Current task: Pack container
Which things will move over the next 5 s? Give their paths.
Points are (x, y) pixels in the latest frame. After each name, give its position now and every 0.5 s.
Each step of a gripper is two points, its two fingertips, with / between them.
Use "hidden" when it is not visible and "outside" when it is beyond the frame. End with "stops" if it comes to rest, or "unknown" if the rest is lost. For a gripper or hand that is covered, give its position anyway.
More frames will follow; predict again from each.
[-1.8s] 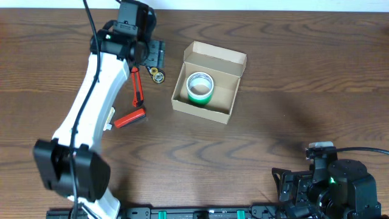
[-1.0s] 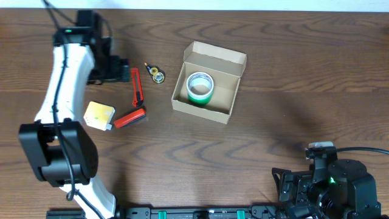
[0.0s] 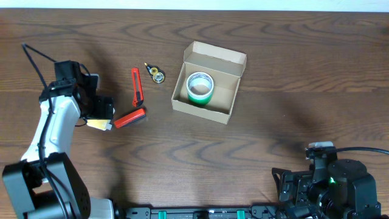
yellow sticky note pack: (99, 116) (99, 116) (100, 116) (100, 114) (112, 97) (147, 67) (189, 59) (213, 65) (221, 69) (230, 74) (230, 74)
left gripper: (109, 103)/(109, 118) (111, 107)/(106, 122) (112, 110)/(107, 123) (109, 107)/(106, 119) (118, 90)/(115, 103) (146, 60)/(143, 75) (185, 53)/(186, 68) (208, 58)/(211, 73) (214, 61)/(219, 77) (220, 64)/(227, 80) (221, 65)/(227, 80)

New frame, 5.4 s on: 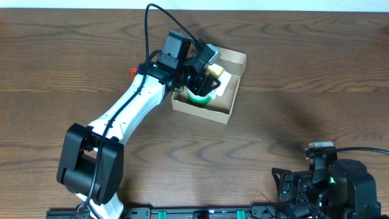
yellow sticky note pack: (218, 79) (201, 80) (198, 83) stops
left gripper: (211, 71)/(218, 85) (201, 72)/(207, 85) (196, 72)/(204, 89) (148, 61)/(145, 78) (145, 52)/(143, 71) (143, 68)/(141, 85) (142, 89)/(139, 107) (139, 108)/(138, 126) (133, 110)/(139, 127) (131, 113)/(139, 126) (131, 116)/(137, 125)

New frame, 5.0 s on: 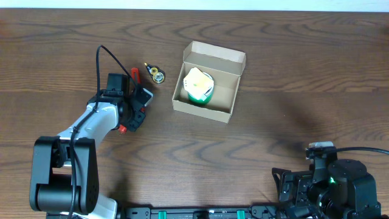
red stapler: (132, 120) (132, 122) (159, 66) (226, 89) (226, 93) (225, 97) (224, 100) stops
left gripper: (131, 116)/(137, 125) (131, 117)/(138, 125) (154, 63)/(166, 66) (221, 88)/(232, 91) (220, 91)/(232, 94) (220, 94)/(231, 97) (219, 98)/(230, 100) (191, 73)/(207, 77) (140, 73)/(155, 73) (133, 83)/(148, 83) (133, 89)/(147, 89)

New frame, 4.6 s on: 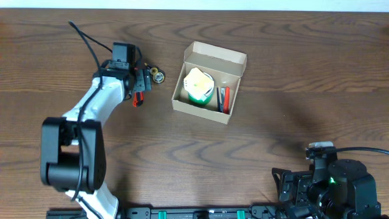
red utility knife: (137, 87) (137, 87) (136, 88) (135, 90) (140, 58) (202, 79) (204, 102) (202, 104) hidden (200, 105) (200, 105)
left gripper: (134, 86)/(149, 85) (132, 90)/(146, 90) (133, 90)/(142, 91) (132, 91)/(140, 92) (136, 66)/(145, 68) (199, 77)/(199, 86) (206, 98)/(204, 106) (204, 100)/(202, 108) (199, 89)/(198, 101) (166, 61)/(173, 69) (142, 66)/(155, 65)

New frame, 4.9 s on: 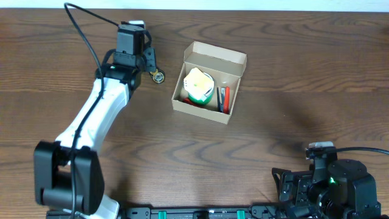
correction tape dispenser: (156, 74) (156, 74) (156, 74) (156, 74) (156, 74) (156, 74) (156, 74) (156, 74) (156, 75) (149, 69) (183, 61)
left gripper: (142, 66)/(154, 66) (143, 69)/(158, 64) (145, 73)/(161, 63) (147, 76)/(164, 64) (148, 79)/(167, 65) (149, 79)/(166, 68) (150, 79)/(164, 68) (150, 78)/(163, 70) (151, 78)/(161, 71) (144, 73)/(155, 65) (179, 68)/(187, 61)

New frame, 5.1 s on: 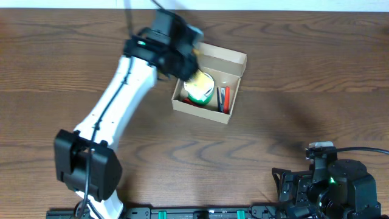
correction tape dispenser: (192, 60) (202, 77) (211, 95) (216, 100) (220, 102) stops
open cardboard box: (209, 83) (209, 83) (209, 83) (209, 83) (209, 83) (209, 83) (209, 83) (209, 83) (209, 82) (209, 80) (206, 75)
left gripper: (188, 68)/(195, 60) (198, 82)/(206, 77) (209, 96)/(218, 93) (192, 86)/(200, 83) (169, 70)/(175, 66) (157, 61)/(161, 56) (160, 62)/(163, 58) (164, 65)/(166, 60) (167, 66)/(168, 62) (168, 66)/(169, 62) (168, 62)/(169, 57)
right gripper: (274, 170)/(278, 173) (274, 170)/(278, 173) (274, 170)/(278, 173) (273, 167)/(278, 170) (273, 164)/(277, 167) (269, 154)/(273, 155) (260, 134)/(264, 131) (255, 112)/(259, 106) (250, 90)/(253, 85) (243, 73)/(244, 68) (239, 68)/(241, 62)

